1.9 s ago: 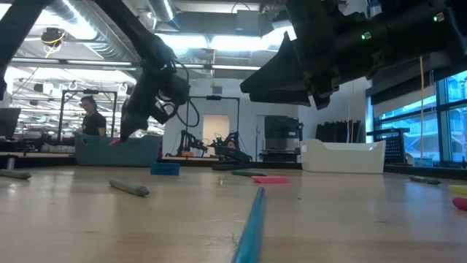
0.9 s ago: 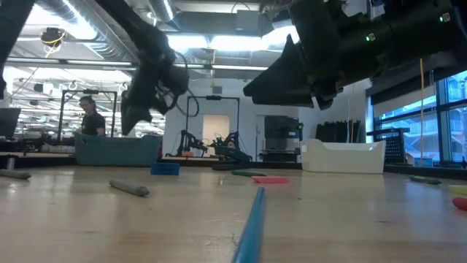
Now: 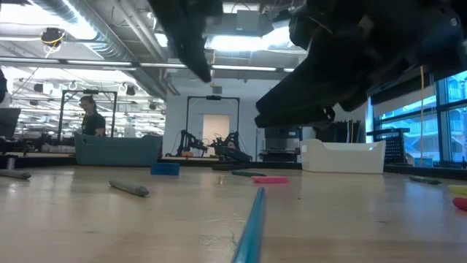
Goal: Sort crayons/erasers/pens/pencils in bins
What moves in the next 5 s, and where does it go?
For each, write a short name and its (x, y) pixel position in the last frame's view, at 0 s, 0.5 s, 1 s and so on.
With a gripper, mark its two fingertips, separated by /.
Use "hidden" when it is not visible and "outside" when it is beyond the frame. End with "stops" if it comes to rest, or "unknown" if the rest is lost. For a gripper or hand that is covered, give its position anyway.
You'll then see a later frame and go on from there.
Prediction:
gray crayon: (129, 188) (129, 188) (129, 188) (129, 188) (129, 188) (132, 187) (131, 187) (180, 125) (196, 191) stops
robot's left gripper: (208, 80)/(210, 80) (180, 89)/(181, 87) (153, 68)/(149, 62) (168, 64)/(168, 63) (164, 60)/(163, 59) (162, 61)/(161, 59) (141, 58)/(138, 54) (123, 29)/(118, 23) (148, 31)/(134, 16) (194, 147)/(173, 149) (186, 140)/(170, 136)
robot's right gripper: (256, 111)/(254, 124) (257, 106)/(247, 121) (175, 77)/(187, 92) (103, 147)/(133, 144) (117, 194)/(147, 188) (130, 196)/(140, 194) (134, 196)/(143, 193) (183, 121)/(189, 119) (199, 94)/(205, 95) (346, 105)/(348, 103) (330, 98)/(334, 98)

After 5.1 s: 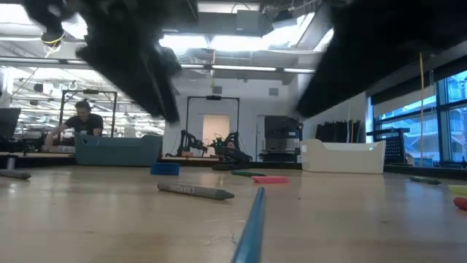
gray crayon: (196, 191) (196, 191) (196, 191) (196, 191) (196, 191) (198, 172) (201, 153) (203, 137) hidden hidden hidden
robot's left gripper: (175, 120)/(162, 115) (149, 3)/outside outside outside outside outside outside (108, 3)/outside outside outside outside
robot's right gripper: (287, 122)/(291, 121) (178, 154)/(185, 157) (204, 168)/(218, 173) (198, 158)/(216, 158) (195, 181)/(214, 178) (204, 202)/(215, 198) (208, 201)/(213, 199) (211, 122)/(215, 121) (211, 13)/(217, 16) outside outside

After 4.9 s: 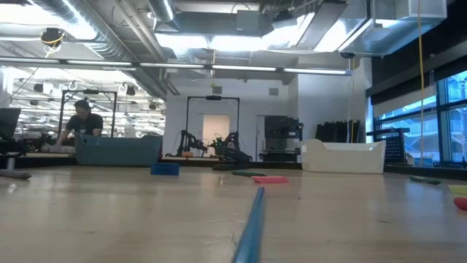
robot's left gripper: outside outside outside outside outside outside outside outside outside (164, 22)/(156, 6) (158, 44)/(150, 31)
robot's right gripper: outside outside outside outside (207, 1)/(241, 16) (214, 25)/(245, 35) (214, 25)/(245, 36) outside outside outside (426, 120)/(442, 136)

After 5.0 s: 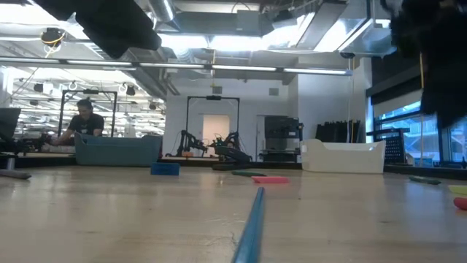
dark green crayon: (425, 180) (425, 180) (425, 180) (423, 180) (422, 180) (389, 151) (335, 102) (281, 53) (253, 24) (242, 7) (242, 12)
robot's left gripper: (158, 44)/(150, 31) (186, 64)/(184, 56) (177, 69)/(173, 61) (182, 72)/(179, 65) (183, 74)/(181, 67) (184, 79)/(182, 74) (199, 89)/(200, 81) (227, 45)/(226, 27) (243, 14)/outside outside outside
robot's right gripper: (426, 120)/(442, 136) (465, 117)/outside (431, 150)/(448, 143) (422, 185)/(441, 183) (429, 189)/(433, 188) (383, 161)/(387, 162) (300, 86)/(301, 91) (263, 40)/(263, 47) (237, 1)/(237, 8) (237, 1)/(237, 8) (237, 5)/(237, 12)

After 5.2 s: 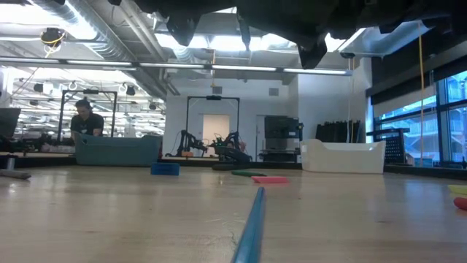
robot's left gripper: outside (224, 19)/(224, 17) (94, 45)/(93, 44) outside outside outside outside outside outside outside outside
robot's right gripper: (237, 7)/(237, 14) (245, 29)/(250, 53) (275, 43)/(282, 66) (289, 62)/(296, 86) (290, 62)/(296, 87) (290, 61)/(296, 87) (289, 61)/(295, 86) (263, 53)/(274, 76) (128, 95)/(155, 100) (17, 128)/(57, 131) (18, 170)/(53, 165)

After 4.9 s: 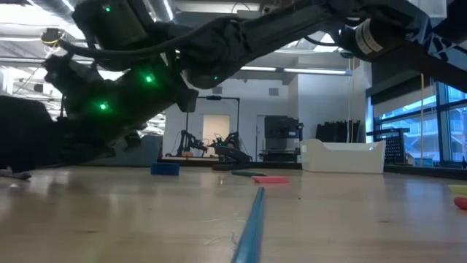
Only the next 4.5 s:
gray crayon: (12, 174) (12, 174) (11, 174) (46, 163) (81, 153) (114, 126) (142, 94) (136, 60) (135, 46) (134, 40)
robot's left gripper: outside (10, 66)/outside (9, 71)/outside outside outside outside (36, 22)/(26, 8) (57, 79)/(44, 73) (116, 73)/(103, 67) (149, 56)/(136, 42)
robot's right gripper: (17, 164)/(54, 160) (21, 182)/(43, 178) (34, 188)/(40, 186) (61, 163)/(65, 162) (79, 113)/(82, 113) (125, 88)/(128, 90) (152, 63)/(154, 67) (143, 22)/(145, 28) (138, 4)/(140, 11) outside/(139, 5)

